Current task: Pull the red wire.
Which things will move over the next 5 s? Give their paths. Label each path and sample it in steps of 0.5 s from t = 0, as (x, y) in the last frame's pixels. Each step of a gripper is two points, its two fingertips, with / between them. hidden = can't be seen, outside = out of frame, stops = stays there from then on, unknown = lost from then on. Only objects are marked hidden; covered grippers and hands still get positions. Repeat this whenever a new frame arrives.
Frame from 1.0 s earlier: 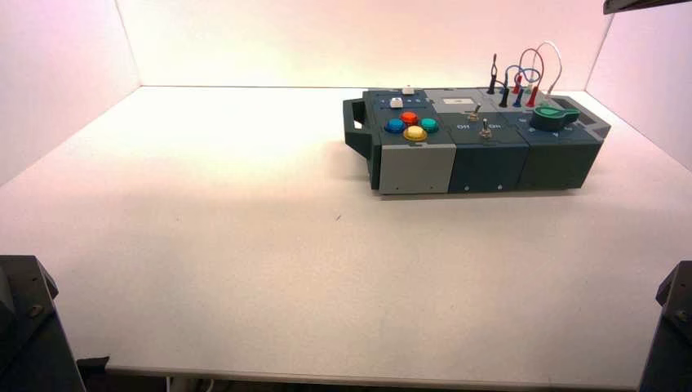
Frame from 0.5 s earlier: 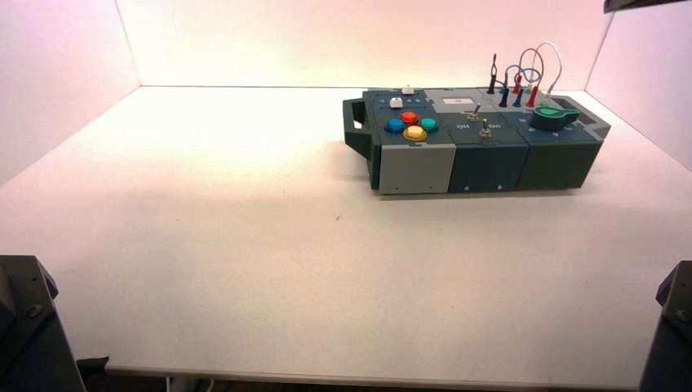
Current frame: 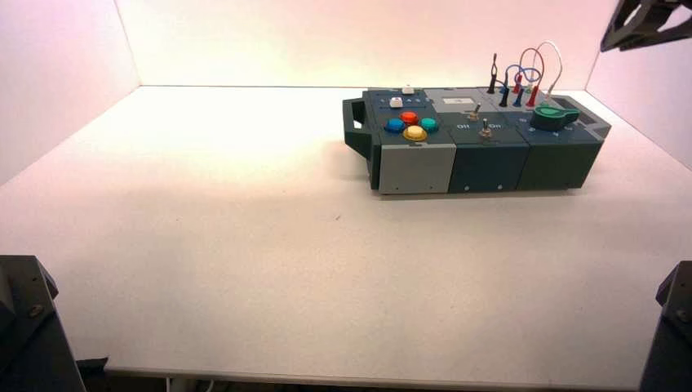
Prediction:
robot's right gripper: (618, 32)/(669, 37) (589, 55)/(654, 61) (552, 63)/(606, 67) (528, 77)/(574, 80) (533, 76)/(578, 80) (528, 71)/(571, 74) (529, 85)/(559, 88) (540, 90)/(545, 90) (543, 90)/(544, 90) (535, 89)/(549, 90) (531, 87)/(546, 88)

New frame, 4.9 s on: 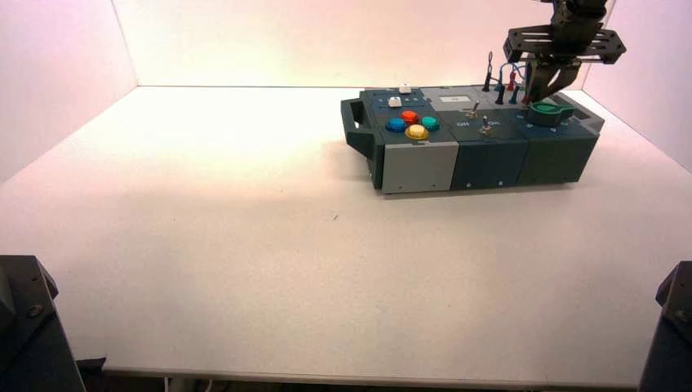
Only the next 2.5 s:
red wire plug: (528, 94) (527, 94) (527, 93) (527, 92) (528, 87) (531, 78)
robot's right gripper: (533, 87)/(547, 87) (525, 88)/(543, 89) (522, 84)/(541, 85) (527, 82)/(538, 82) (532, 71)/(544, 71) (536, 52)/(547, 52)

